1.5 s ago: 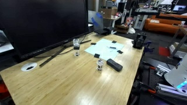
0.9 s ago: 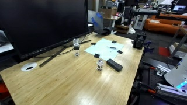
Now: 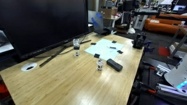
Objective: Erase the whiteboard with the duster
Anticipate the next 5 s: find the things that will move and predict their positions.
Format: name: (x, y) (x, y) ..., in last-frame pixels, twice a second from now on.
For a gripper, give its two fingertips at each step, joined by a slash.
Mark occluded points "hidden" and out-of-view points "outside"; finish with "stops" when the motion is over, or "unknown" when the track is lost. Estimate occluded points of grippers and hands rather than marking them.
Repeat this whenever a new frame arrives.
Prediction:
gripper: (127, 28)/(125, 30) (121, 45)/(119, 48) (121, 44)/(118, 47) (118, 52)/(115, 56) (117, 62)/(116, 67) (116, 62)/(115, 66) (115, 63)/(114, 65) (114, 63)/(114, 64) (115, 61)/(114, 65) (114, 61)/(112, 65) (114, 63)/(112, 68)

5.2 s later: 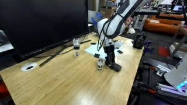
black duster: (113, 66) (113, 65) (113, 62) (114, 58) (115, 53) (114, 51) (113, 51) (114, 51) (115, 51) (114, 52) (112, 51)
gripper: (114, 64)/(111, 68) (112, 64)/(110, 67) (113, 58)/(111, 61) (115, 53)/(113, 55) (114, 52)/(113, 54) (114, 50)/(113, 52) (113, 51)/(112, 52) (113, 50)/(112, 52) (116, 50)/(114, 51) (116, 50)/(114, 52) (112, 51)/(110, 53)

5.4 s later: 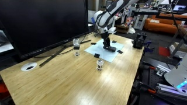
black duster: (110, 48) (105, 45) (102, 45) (101, 46) (99, 48) (99, 48) (102, 47) (102, 46) (103, 47) (104, 48) (105, 48)
gripper: (110, 48)/(109, 50) (104, 44)/(104, 46) (102, 44)/(101, 46) (101, 45)/(101, 47) (98, 48)/(98, 49) (97, 49)/(97, 50) (101, 46)/(101, 48) (102, 46)/(102, 48) (103, 46)/(102, 48) (104, 48)/(104, 49) (104, 48)/(104, 49)

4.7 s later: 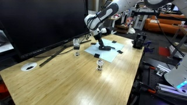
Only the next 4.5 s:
black duster: (105, 48) (105, 48) (105, 46) (105, 45) (104, 47) (105, 50) (109, 55) (112, 59) (114, 65) (113, 67)
black and white marker: (111, 47) (111, 47) (113, 46) (114, 45) (115, 44) stops
gripper: (104, 48)/(104, 49) (104, 47)/(105, 49) (105, 45)/(105, 47) (104, 45)/(104, 46) (103, 46)/(103, 47) (105, 50)/(105, 52) (105, 55)/(105, 56) (111, 59)/(110, 60) (115, 61)/(114, 63) (113, 57)/(111, 61)

